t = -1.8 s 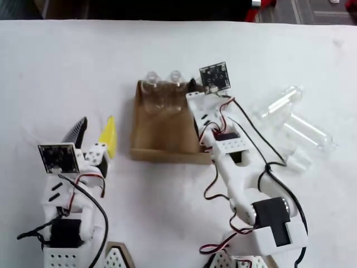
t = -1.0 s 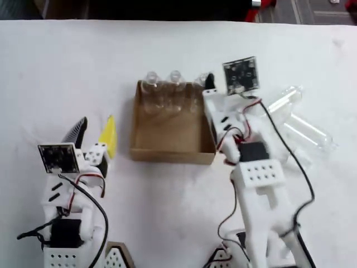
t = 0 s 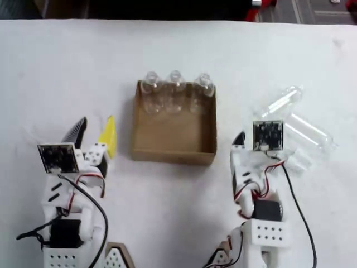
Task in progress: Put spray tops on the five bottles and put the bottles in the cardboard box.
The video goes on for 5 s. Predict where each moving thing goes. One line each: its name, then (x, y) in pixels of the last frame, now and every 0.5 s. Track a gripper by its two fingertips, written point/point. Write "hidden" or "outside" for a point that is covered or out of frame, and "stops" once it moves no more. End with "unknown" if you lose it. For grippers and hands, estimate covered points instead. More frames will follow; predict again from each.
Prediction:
left gripper: (86, 117)/(112, 116) (103, 119)/(130, 122) (62, 113)/(93, 115) (63, 127)/(89, 135) (79, 146)/(98, 163) (92, 137)/(112, 157) (94, 124)/(120, 136) (83, 122)/(113, 125) (82, 123)/(112, 124) stops
right gripper: (243, 131)/(257, 131) (244, 130)/(250, 130) (242, 128)/(246, 128) (241, 127)/(245, 127) (241, 127)/(245, 127) (241, 127)/(245, 127) (241, 127)/(245, 127) (237, 128)/(242, 127) stops

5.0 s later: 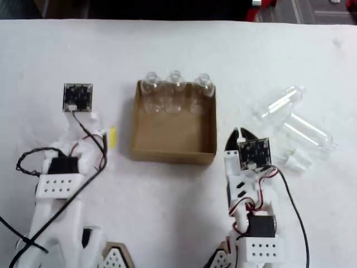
right gripper: (237, 128)/(242, 127) (237, 128)/(242, 127) (237, 128)/(242, 127) (237, 128)/(242, 127) (237, 128)/(242, 127) (237, 128)/(242, 127) (243, 122)/(249, 121) (253, 112)/(260, 111) (264, 101)/(272, 101) (297, 83)/(307, 88) (296, 83)/(308, 93)

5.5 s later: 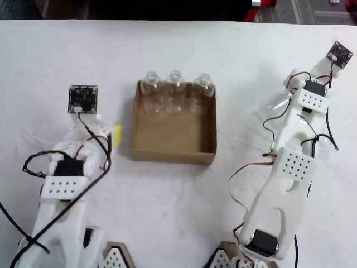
clear plastic bottle: (281, 104) (283, 101) (295, 85) (290, 69) (259, 75) (212, 97) (164, 119) (157, 120) (152, 126) stops
left gripper: (88, 123)/(119, 124) (88, 123)/(119, 124) (88, 123)/(119, 124) (88, 123)/(119, 124) (87, 122)/(117, 123) (85, 121)/(115, 121) (83, 119)/(113, 119) stops
right gripper: (293, 85)/(305, 95) (297, 85)/(303, 92) (306, 69)/(313, 76) (306, 47)/(313, 53) (272, 51)/(281, 55) (216, 73)/(226, 72) (160, 96)/(171, 90) (151, 103)/(160, 96) (143, 111)/(152, 104) (146, 113)/(156, 104) (146, 113)/(162, 99)

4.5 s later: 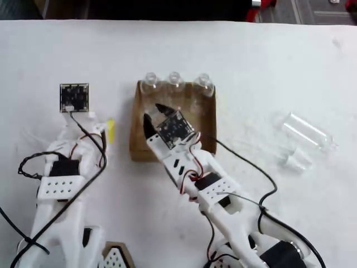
left gripper: (82, 118)/(112, 118) (82, 118)/(112, 118) (82, 117)/(112, 117) (82, 118)/(112, 117) (83, 118)/(112, 118) (83, 118)/(112, 118) (83, 118)/(112, 118) (83, 117)/(112, 117) (83, 117)/(112, 117) (86, 118)/(115, 119) (89, 119)/(118, 123)
right gripper: (146, 113)/(156, 104) (146, 113)/(162, 99) (174, 106)/(193, 94) (180, 108)/(192, 99) (181, 109)/(188, 103) (180, 110)/(194, 101) (180, 111)/(198, 99) (180, 110)/(186, 105) (213, 101)/(218, 98) (284, 88)/(289, 88) (326, 99)/(332, 102)

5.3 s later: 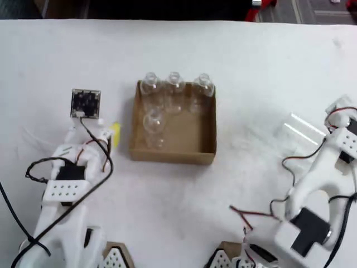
clear plastic bottle: (308, 132) (308, 131) (308, 130) (308, 128) (303, 127) (301, 125) (300, 124) (299, 125) (300, 123) (301, 121) (302, 118)
right gripper: (340, 114)/(348, 121) (338, 123)/(346, 132) (336, 131)/(345, 143) (334, 137)/(343, 151) (327, 137)/(336, 151) (324, 136)/(331, 151) (322, 136)/(331, 145) (317, 145)/(329, 141) (314, 148)/(326, 139) (315, 144)/(325, 136) (315, 140)/(324, 133)

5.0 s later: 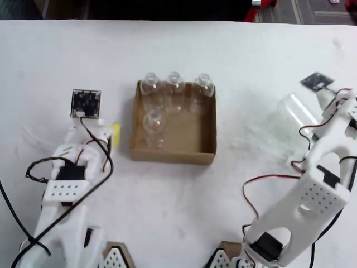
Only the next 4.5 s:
clear plastic bottle: (302, 118) (293, 80) (241, 92) (195, 114) (169, 127) (156, 138) (152, 150) (154, 150) (159, 144) (160, 147)
left gripper: (89, 119)/(118, 123) (89, 119)/(119, 123) (82, 122)/(111, 123) (95, 125)/(132, 133) (106, 131)/(144, 143) (108, 136)/(147, 153) (109, 137)/(149, 155) (109, 137)/(150, 155) (106, 137)/(151, 154) (104, 137)/(151, 153)
right gripper: (315, 140)/(324, 133) (312, 106)/(320, 99) (262, 116)/(270, 107) (220, 133)/(226, 123) (197, 141)/(201, 131) (183, 149)/(187, 139) (178, 159)/(181, 150) (180, 161)/(183, 152) (186, 157)/(188, 147) (185, 158)/(187, 149)

